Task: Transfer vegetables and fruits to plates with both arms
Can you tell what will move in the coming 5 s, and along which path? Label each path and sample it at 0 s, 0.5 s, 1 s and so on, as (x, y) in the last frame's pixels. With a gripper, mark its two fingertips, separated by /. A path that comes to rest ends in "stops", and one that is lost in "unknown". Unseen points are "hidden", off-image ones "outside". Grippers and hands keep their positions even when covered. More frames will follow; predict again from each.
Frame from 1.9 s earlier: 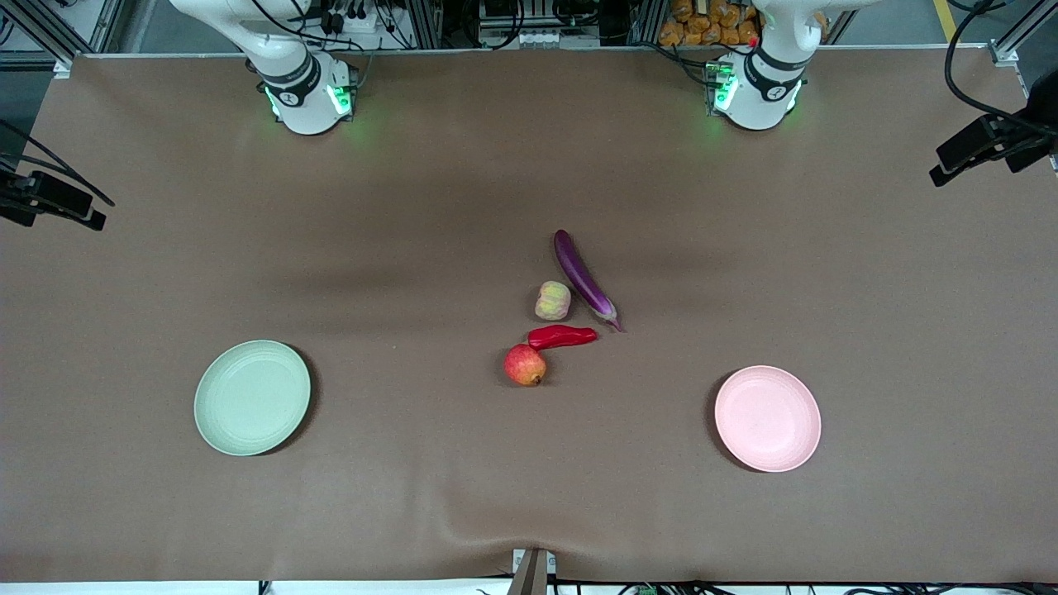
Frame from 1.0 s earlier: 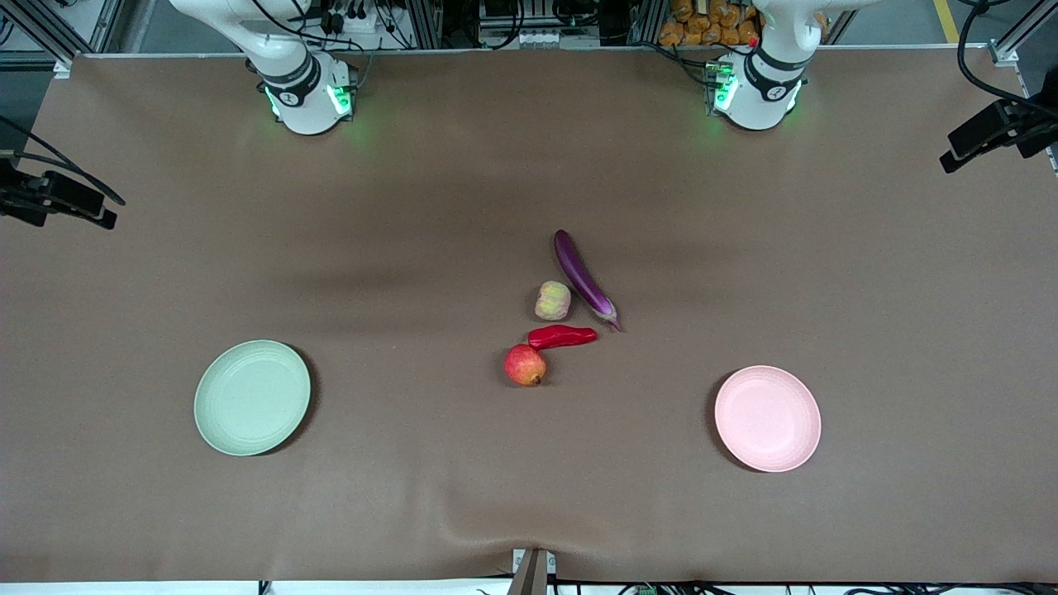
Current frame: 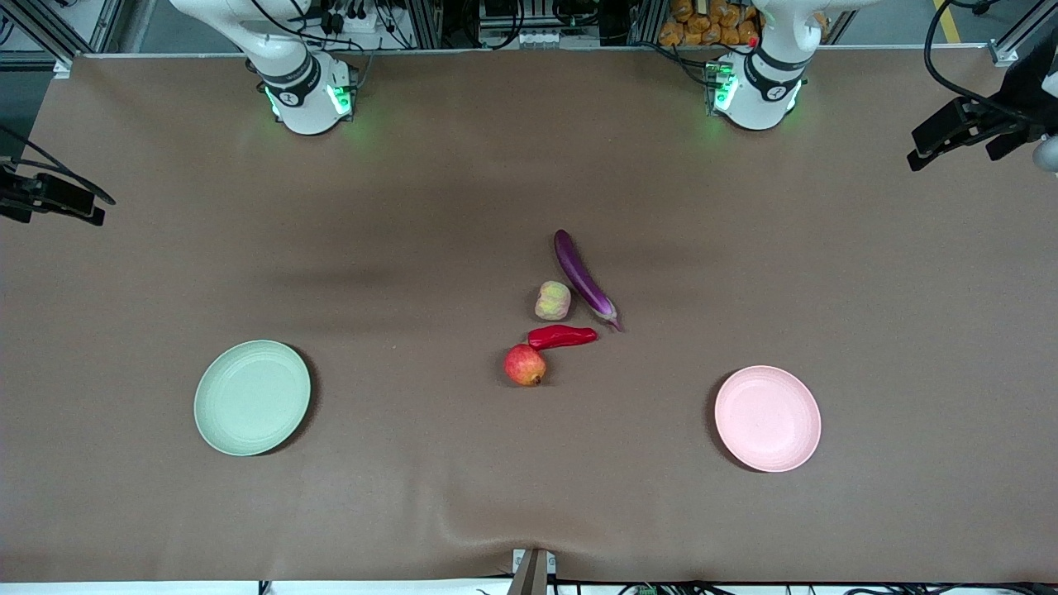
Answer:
robot's left gripper: (912, 167)/(984, 156) (908, 166)/(980, 156) (908, 166)/(981, 156) (901, 174)/(972, 164) (865, 194)/(934, 186) (857, 214)/(925, 207) (791, 275)/(848, 260) (644, 297)/(683, 273) (585, 298)/(615, 271) (583, 307)/(607, 284) (585, 307)/(605, 286)
robot's right gripper: (35, 217)/(101, 219) outside/(49, 227) outside/(52, 261) (28, 267)/(86, 282) (75, 267)/(128, 278) (216, 271)/(270, 274) (296, 255)/(346, 265) (263, 270)/(306, 288) (285, 276)/(308, 314) (350, 323)/(361, 371) (464, 328)/(475, 372)

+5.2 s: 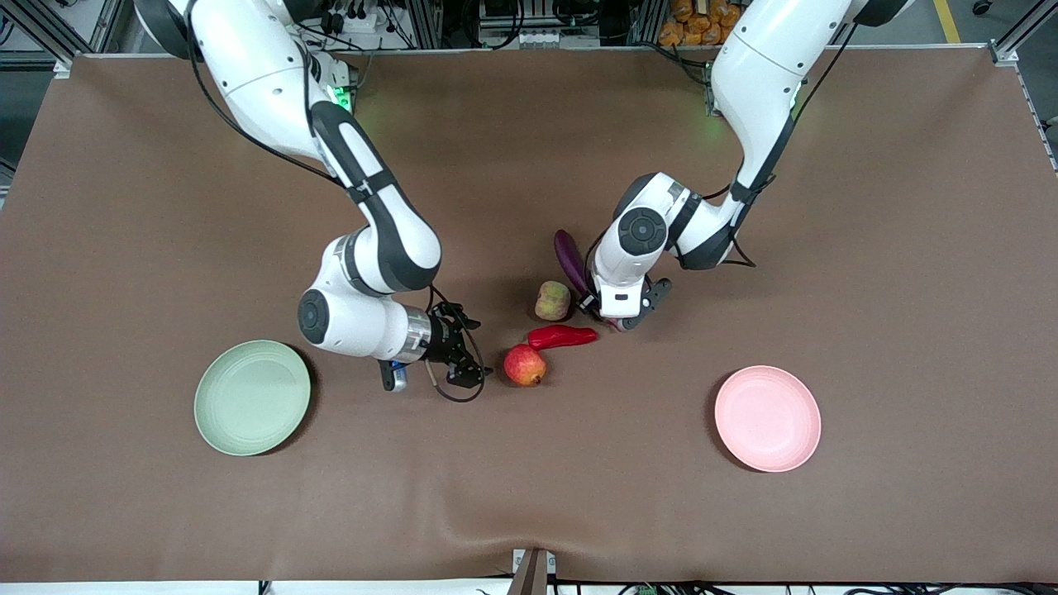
purple eggplant: (585, 279) (610, 290) (728, 306) (773, 342) (782, 364) (791, 386) (787, 390) stops
red pomegranate: (526, 365) (526, 365) (527, 364) (528, 367) (519, 370) (510, 373) (415, 356) (309, 349) (236, 364) (226, 378) (238, 387)
robot's left gripper: (586, 306)/(603, 289) (612, 316)/(624, 306) (723, 336)/(738, 328) (771, 369)/(786, 363) (799, 399)/(813, 393) (797, 416)/(810, 408) (783, 423)/(808, 408) (730, 422)/(762, 393) (596, 371)/(615, 330) (575, 359)/(588, 318) (566, 353)/(575, 323)
robot's right gripper: (477, 327)/(488, 370) (501, 328)/(512, 369) (509, 339)/(517, 378) (517, 349)/(524, 389) (527, 348)/(534, 386) (516, 359)/(523, 395) (390, 329)/(412, 364) (289, 337)/(321, 357) (206, 359)/(241, 368) (209, 378)/(250, 385) (271, 353)/(308, 369)

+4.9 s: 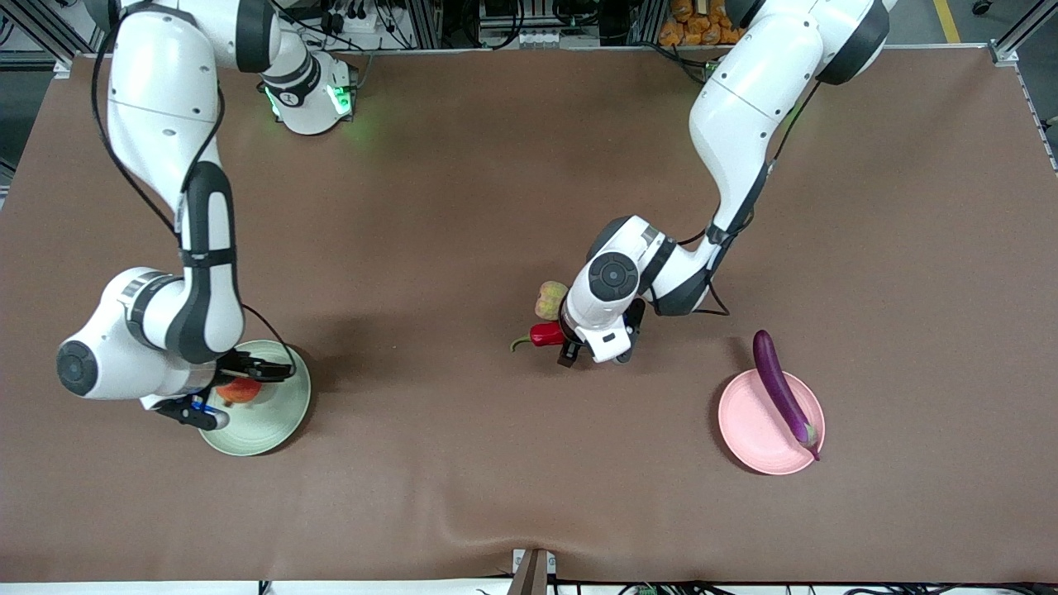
red chili pepper: (560, 336) (579, 349) (628, 383) (756, 399) (808, 406) (800, 415) (792, 423) (782, 431) (778, 440) (765, 443) (764, 443)
red pomegranate: (238, 387) hidden (245, 393) (246, 392) (243, 398) (242, 399) (242, 401) (241, 402) (237, 403) (231, 406) (230, 423)
pale yellow-green peach: (552, 301) (552, 301) (552, 301) (552, 301) (552, 301) (488, 319) (422, 338) (353, 357) (270, 392) (271, 413) (274, 414)
robot's left gripper: (564, 355)/(576, 318) (572, 353)/(576, 341) (641, 398)/(647, 387) (773, 421)/(782, 412) (812, 427)/(824, 421) (827, 437)/(840, 433) (810, 449)/(823, 445) (789, 451)/(801, 447) (765, 458)/(795, 448) (778, 451)/(831, 441) (850, 391)/(917, 378)
robot's right gripper: (249, 357)/(286, 369) (350, 330)/(388, 352) (450, 306)/(491, 324) (517, 302)/(558, 316) (529, 303)/(569, 316) (540, 298)/(569, 307) (478, 317)/(509, 330) (348, 348)/(382, 361) (252, 385)/(285, 393) (251, 409)/(281, 415) (240, 403)/(279, 410)

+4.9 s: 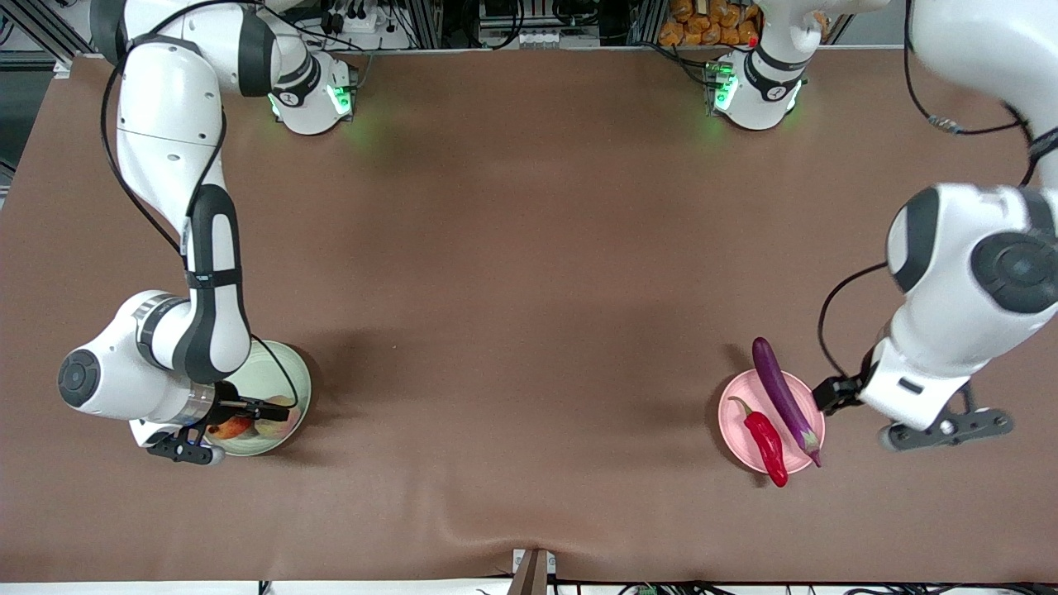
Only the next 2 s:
robot's left gripper: (830, 409)/(893, 398) (899, 317)/(976, 301) (893, 242)/(963, 232) (895, 206)/(965, 197) (906, 183)/(975, 175)
robot's right gripper: (244, 408)/(284, 415) (210, 377)/(254, 382) (157, 344)/(206, 346) (109, 301)/(165, 301) (82, 236)/(141, 235)

